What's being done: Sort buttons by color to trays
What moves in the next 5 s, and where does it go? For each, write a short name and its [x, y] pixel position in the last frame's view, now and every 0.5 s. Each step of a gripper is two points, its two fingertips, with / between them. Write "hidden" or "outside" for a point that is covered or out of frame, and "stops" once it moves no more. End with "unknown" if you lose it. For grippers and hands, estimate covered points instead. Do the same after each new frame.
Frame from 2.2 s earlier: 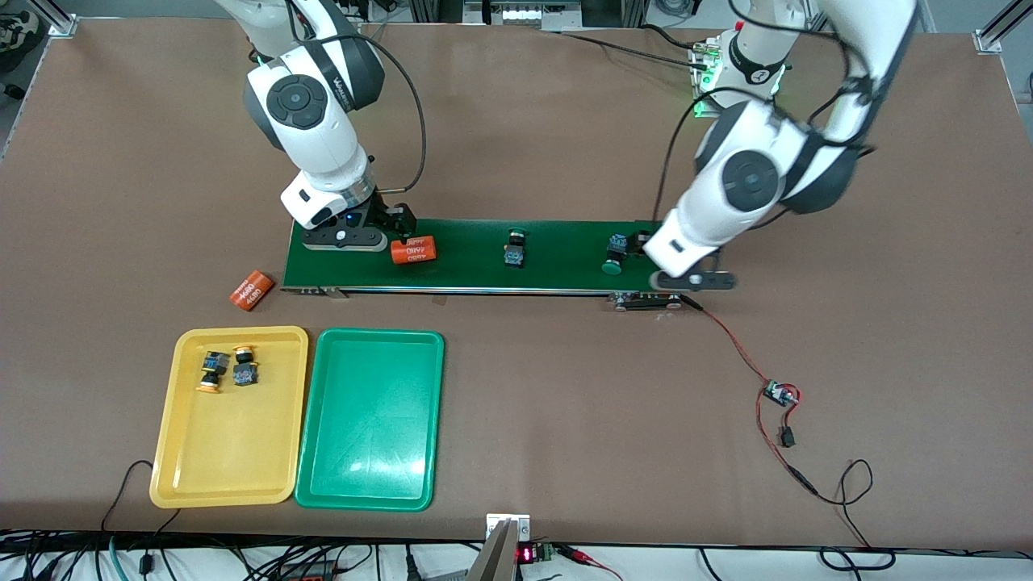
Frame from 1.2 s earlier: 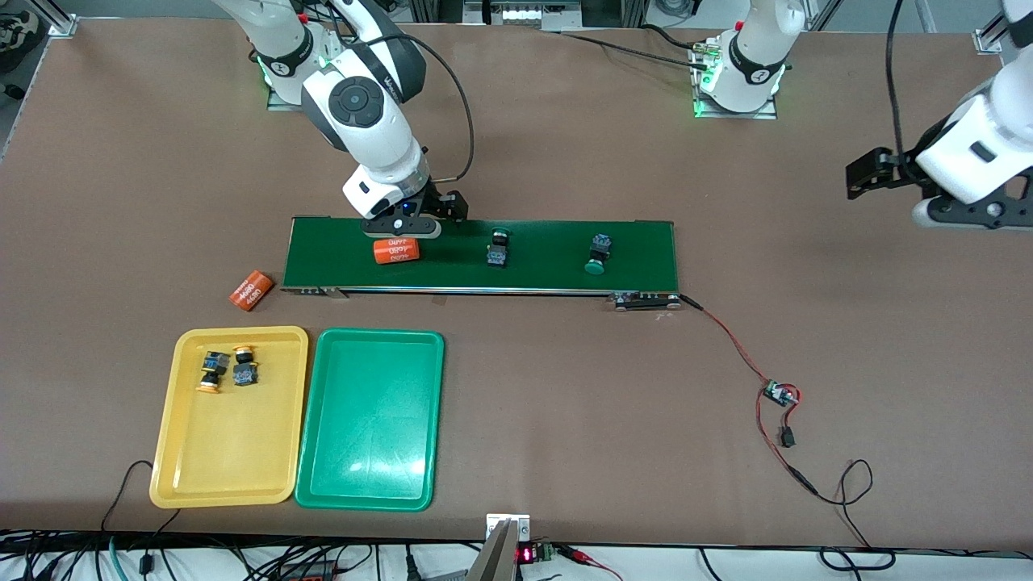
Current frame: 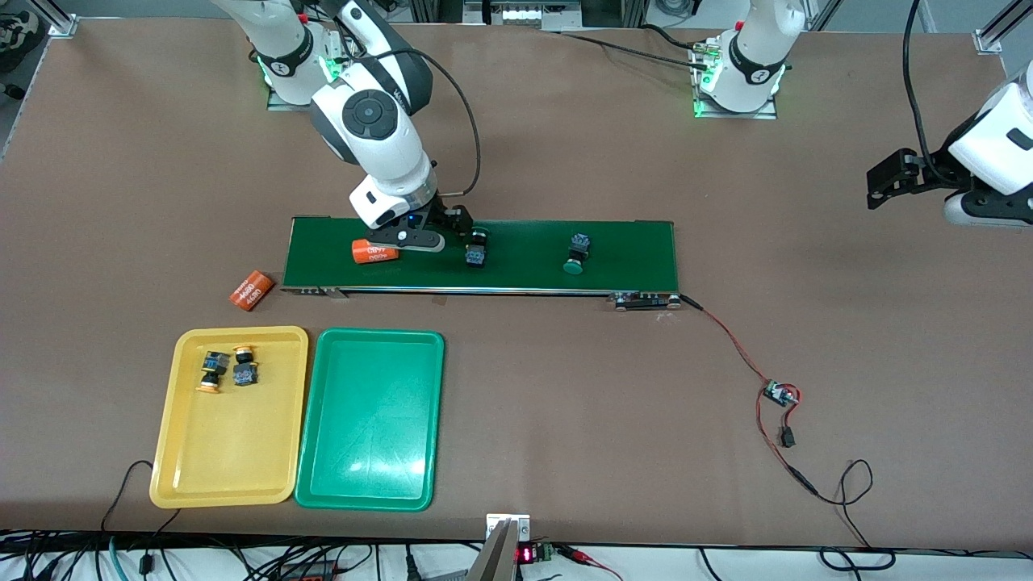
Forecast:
green push button with black body: [576, 253] [568, 253] [559, 253] [550, 253] [541, 253] [532, 253] [524, 253] [515, 253] [506, 253] [496, 253] [487, 253]
orange cylinder: [374, 250] [365, 249] [356, 249] [347, 249] [339, 249] [330, 249] [321, 249] hidden hidden hidden hidden
robot's right gripper: [414, 235]/[458, 239] [413, 246]/[456, 251] [414, 246]/[457, 251] [416, 247]/[459, 250] [422, 247]/[457, 249] [426, 257]/[445, 258] [403, 303]/[424, 304] [356, 360]/[376, 362] [341, 373]/[360, 374] [342, 371]/[364, 372] [331, 365]/[375, 367]

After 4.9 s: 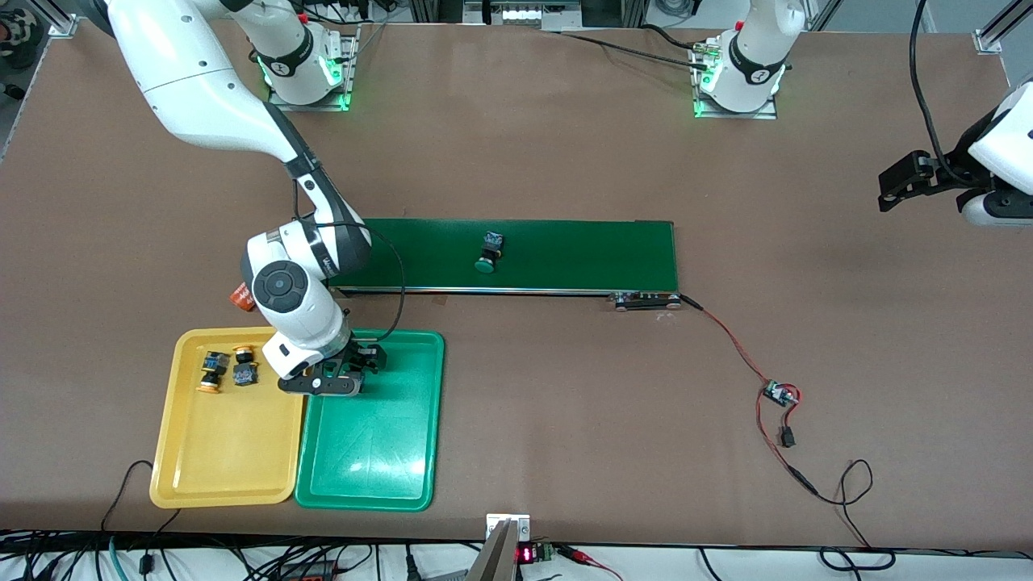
green push button with black body: [489, 253] [480, 252] [469, 252] [458, 252] hidden hidden hidden [419, 305] [401, 343] [403, 351] [405, 359]
robot's right gripper: [333, 368]/[374, 370] [347, 324]/[391, 328] [403, 264]/[446, 272] [420, 250]/[463, 257] [422, 248]/[464, 254] [428, 252]/[456, 255] [432, 257]/[450, 259] [409, 304]/[429, 304] [393, 357]/[411, 356] [387, 362]/[411, 361] [382, 363]/[412, 361]

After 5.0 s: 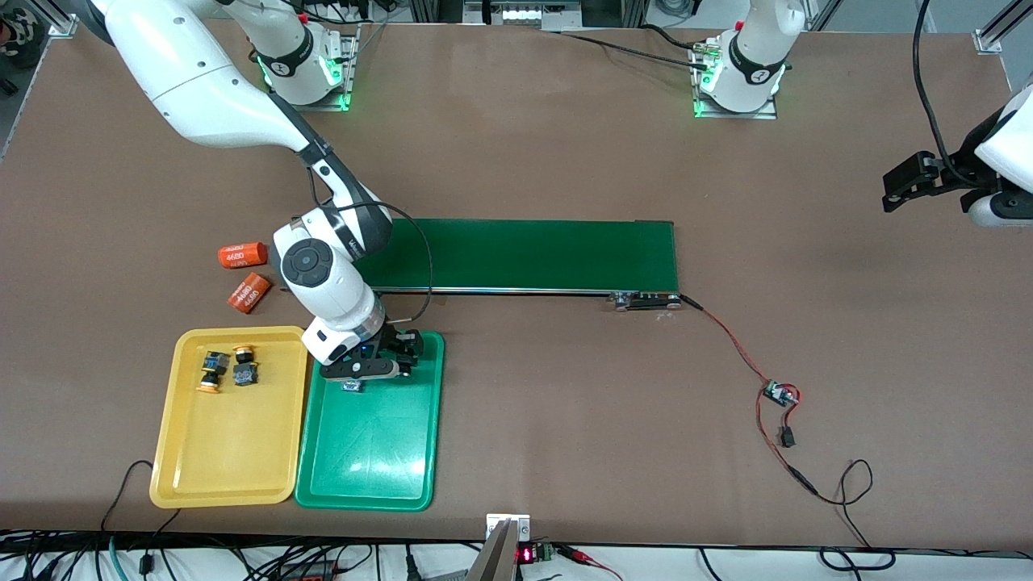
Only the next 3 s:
robot's right gripper: [380, 363]/[413, 361] [302, 331]/[352, 334] [201, 261]/[257, 268] [116, 202]/[176, 211] [122, 200]/[182, 208] [102, 191]/[162, 200] [107, 193]/[169, 200]

